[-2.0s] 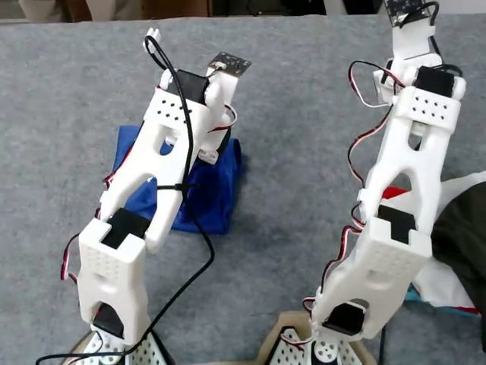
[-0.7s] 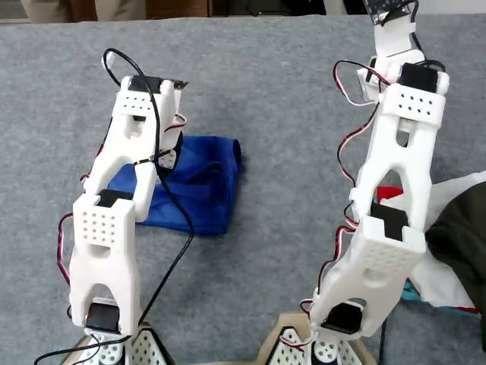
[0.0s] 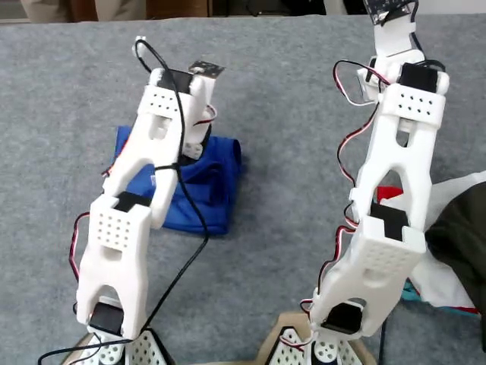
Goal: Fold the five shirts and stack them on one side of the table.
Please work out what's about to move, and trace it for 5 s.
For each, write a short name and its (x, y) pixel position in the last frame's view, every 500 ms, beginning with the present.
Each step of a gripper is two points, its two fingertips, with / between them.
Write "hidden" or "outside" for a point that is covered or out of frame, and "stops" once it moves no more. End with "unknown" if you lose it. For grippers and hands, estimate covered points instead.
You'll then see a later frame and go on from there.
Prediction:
left gripper: (178, 169)/(189, 171) (182, 178)/(193, 181) (186, 188)/(196, 191) (189, 188)/(199, 191) (193, 174)/(203, 176) (207, 157)/(217, 158) (215, 146)/(227, 147) (214, 143)/(228, 143) (184, 158)/(195, 158) (193, 157)/(203, 157) (209, 151)/(220, 152)
right gripper: (375, 102)/(385, 100) (373, 102)/(383, 99) (370, 101)/(380, 99) (369, 101)/(379, 99) (369, 101)/(379, 99) (369, 101)/(379, 99) (368, 101)/(378, 99) (362, 100)/(372, 97) stops

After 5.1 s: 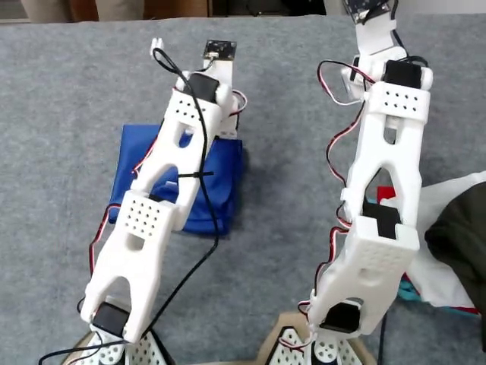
left gripper: (213, 150)/(223, 151) (182, 187)/(192, 188) (151, 225)/(160, 225) (132, 234)/(141, 233) (118, 208)/(128, 207) (117, 170)/(127, 167) (118, 171)/(129, 168) (100, 172)/(111, 170) (81, 174)/(94, 172) (65, 179)/(78, 177) (65, 180)/(77, 178)
right gripper: (361, 100)/(371, 97) (302, 134)/(311, 130) (242, 167)/(251, 163) (222, 196)/(231, 190) (225, 213)/(233, 207) (225, 219)/(233, 213) (221, 210)/(230, 204) (212, 198)/(223, 195) (202, 186)/(216, 186) (196, 183)/(215, 181) (202, 180)/(216, 177)

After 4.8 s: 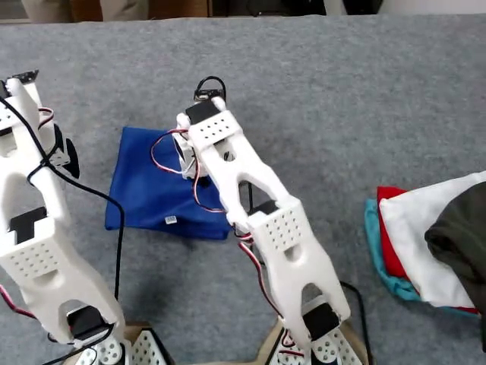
folded blue shirt: (174, 182) (176, 181) (210, 150) (217, 139) stops
left gripper: (65, 180)/(77, 178) (65, 180)/(77, 178) (65, 181)/(77, 179) (60, 182)/(73, 179) (55, 185)/(68, 182) (44, 189)/(56, 186) (40, 191)/(52, 188) stops
right gripper: (197, 183)/(216, 181) (208, 174)/(216, 172) (250, 137)/(257, 134) (253, 125)/(260, 119) (257, 114)/(270, 107) (331, 100)/(348, 96) (351, 97)/(366, 103) (295, 118)/(306, 132) (264, 131)/(276, 147) (259, 132)/(271, 150) (257, 132)/(269, 150)

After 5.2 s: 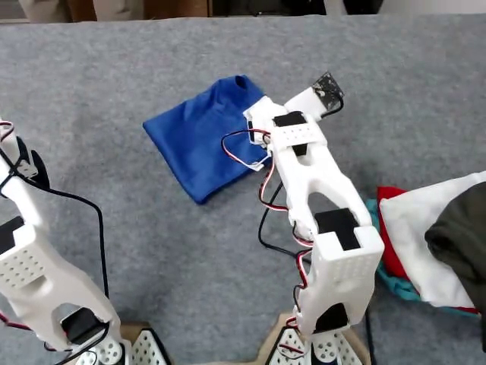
folded blue shirt: (217, 138) (217, 138) (216, 136) (215, 135) (215, 135) (215, 135) (231, 136) (321, 150) (410, 163) (452, 187) (481, 204)
left gripper: (37, 192)/(49, 189) (37, 192)/(49, 189) (38, 193)/(49, 190) (43, 192)/(55, 189) (53, 189)/(65, 186) (53, 189)/(65, 186) (53, 188)/(65, 185) (50, 184)/(62, 181) (46, 180)/(59, 176) stops
right gripper: (256, 132)/(268, 150) (254, 135)/(267, 151) (256, 136)/(267, 152) (256, 136)/(267, 152) (255, 136)/(265, 150) (256, 138)/(264, 148) (276, 142)/(281, 147) (359, 147)/(363, 153) (442, 153)/(446, 158) (483, 174)/(484, 179) outside

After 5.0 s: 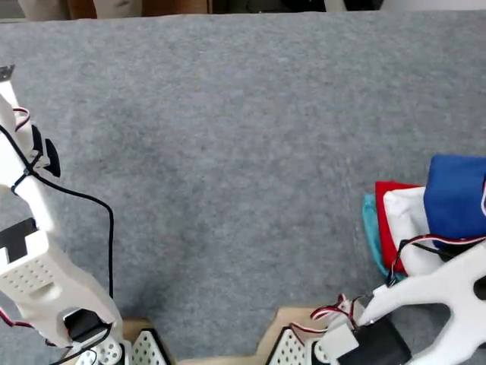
folded blue shirt: (481, 204) (483, 209) (484, 216) (484, 223) stops
left gripper: (46, 180)/(59, 176) (46, 180)/(59, 176) (46, 180)/(59, 176) (46, 182)/(56, 179) (56, 203)/(64, 201) (80, 243)/(88, 240) (83, 265)/(91, 262) (87, 287)/(94, 283) (84, 300)/(91, 296) (94, 298)/(101, 295) (112, 292)/(121, 291)
right gripper: outside outside outside outside outside (332, 218)/(341, 216) (324, 243)/(332, 240) (315, 268)/(324, 265) (312, 278)/(320, 275) stops

